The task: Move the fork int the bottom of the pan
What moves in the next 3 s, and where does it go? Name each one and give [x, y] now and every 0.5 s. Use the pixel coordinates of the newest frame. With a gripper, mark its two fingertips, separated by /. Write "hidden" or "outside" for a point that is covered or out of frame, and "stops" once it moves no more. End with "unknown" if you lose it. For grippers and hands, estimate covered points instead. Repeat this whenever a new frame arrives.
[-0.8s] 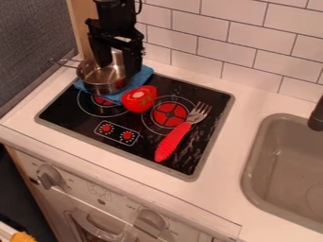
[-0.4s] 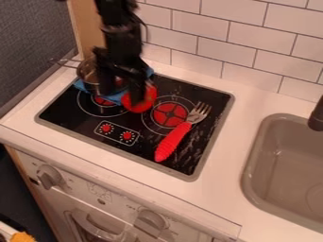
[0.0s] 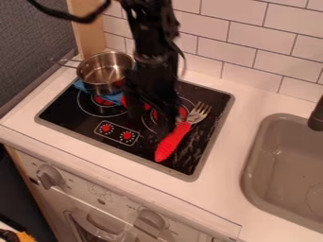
red-handled fork: [182, 132] [182, 132] [183, 133] [165, 123] [98, 106] [62, 105] [46, 115]
black robot gripper: [134, 119]/[164, 134] [151, 148]/[179, 162] [156, 146]/[176, 155] [140, 137]/[156, 147] [76, 119]/[91, 130] [40, 120]/[55, 130] [24, 131]/[38, 141]

